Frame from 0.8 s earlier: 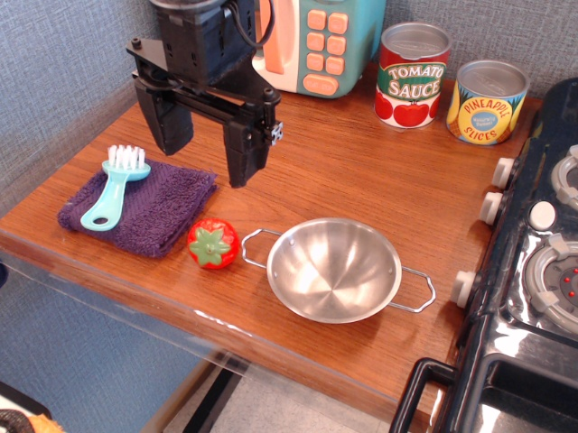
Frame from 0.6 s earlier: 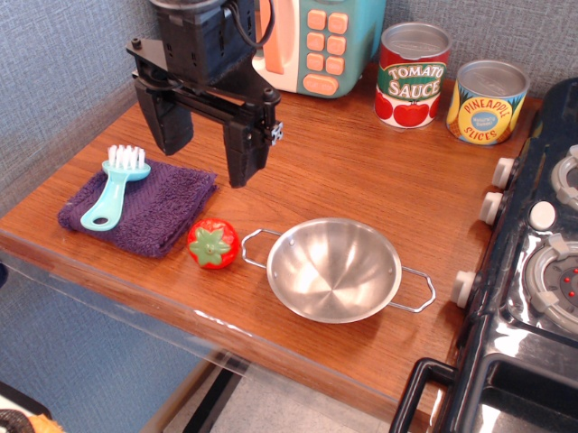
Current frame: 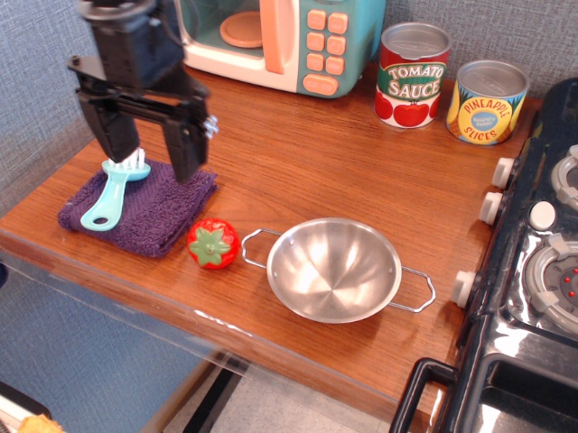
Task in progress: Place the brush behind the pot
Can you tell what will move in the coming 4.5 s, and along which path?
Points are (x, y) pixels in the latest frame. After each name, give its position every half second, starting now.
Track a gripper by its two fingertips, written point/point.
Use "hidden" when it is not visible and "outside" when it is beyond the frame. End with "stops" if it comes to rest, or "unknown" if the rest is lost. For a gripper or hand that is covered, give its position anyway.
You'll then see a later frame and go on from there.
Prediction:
teal brush: (115, 188) (115, 188) (115, 188) (115, 188) (116, 187) (164, 165) (324, 145) (382, 180) stops
black robot gripper: (122, 161)/(187, 180) (39, 156)/(107, 171) (62, 175)/(127, 189) (79, 190)/(135, 201) (94, 198)/(133, 207) (148, 169)/(182, 177) (308, 151)/(340, 160) (360, 185)/(395, 195) (342, 166)/(397, 180) (295, 127)/(363, 144)

